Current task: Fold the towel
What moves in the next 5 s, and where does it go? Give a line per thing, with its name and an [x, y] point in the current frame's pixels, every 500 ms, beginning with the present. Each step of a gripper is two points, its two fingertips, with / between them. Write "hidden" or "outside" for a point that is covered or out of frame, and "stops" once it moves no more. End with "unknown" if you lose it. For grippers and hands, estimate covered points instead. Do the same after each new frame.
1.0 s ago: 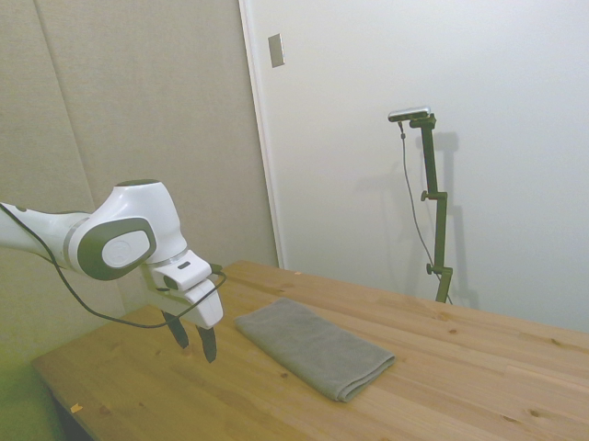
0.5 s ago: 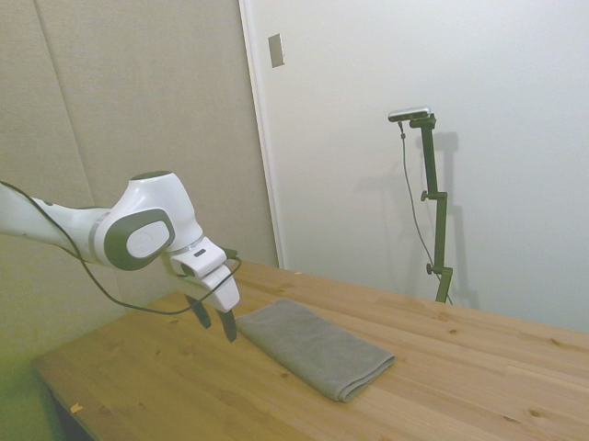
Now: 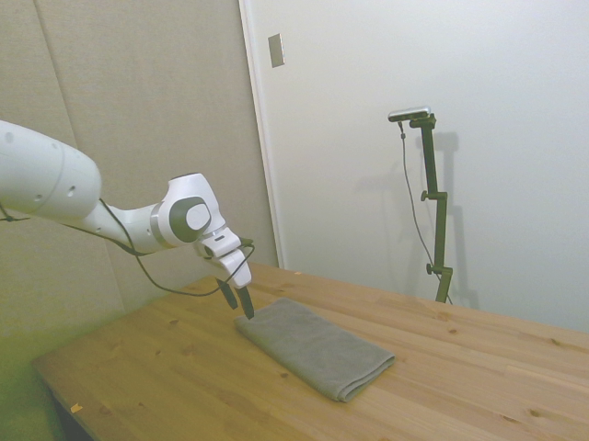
gripper: [251, 315]/[236, 306] [262, 311]/[249, 305] [272, 314]/[258, 309] [273, 315]/[260, 312] [274, 315]/[261, 312] [276, 315]/[262, 313] [276, 315]/[263, 313] [276, 315]/[262, 313] [274, 316]/[265, 314] [273, 317]/[270, 317] [273, 316]/[273, 316]

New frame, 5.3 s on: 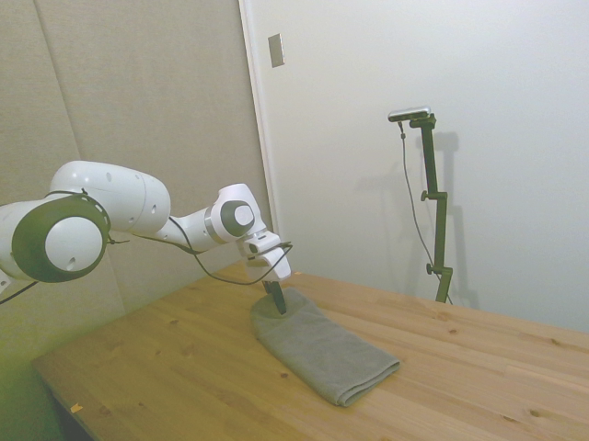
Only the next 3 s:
gray towel: [321, 348] [324, 346] [326, 345] [329, 347] [333, 351] [337, 357] [340, 364]
gripper: [283, 310]/[283, 310] [293, 300]/[293, 300] [308, 303]/[308, 303] [314, 311]/[314, 310] [325, 318]/[325, 318] [338, 333]/[337, 332] [343, 335]/[333, 327]

